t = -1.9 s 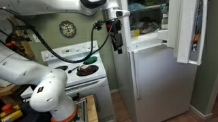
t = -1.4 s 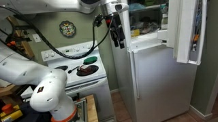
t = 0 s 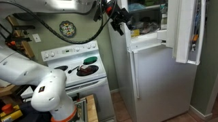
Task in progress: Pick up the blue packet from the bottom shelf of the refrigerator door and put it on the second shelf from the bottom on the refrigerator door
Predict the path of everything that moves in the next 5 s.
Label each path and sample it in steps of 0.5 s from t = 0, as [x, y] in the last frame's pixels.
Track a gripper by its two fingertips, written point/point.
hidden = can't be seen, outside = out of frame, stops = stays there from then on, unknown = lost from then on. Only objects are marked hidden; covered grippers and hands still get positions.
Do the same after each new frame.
gripper: [132, 29]/[124, 35] [137, 23]/[128, 31] [141, 13]/[132, 26] [151, 2]/[144, 19] [157, 3]/[151, 20] [156, 5]/[153, 19] [157, 3]/[155, 15] [160, 4]/[158, 15] [163, 3]/[162, 13] [165, 9]/[165, 11] [164, 9]/[164, 9]

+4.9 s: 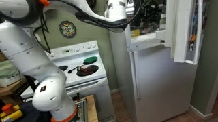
blue packet: [163, 9] [160, 8] [156, 7] [154, 7] hidden hidden hidden hidden hidden hidden hidden
gripper: [164, 9]/[164, 9] [159, 7]/[159, 7] [155, 7]/[155, 7] [150, 2]/[150, 3] [145, 4]/[145, 4] outside outside outside outside outside outside

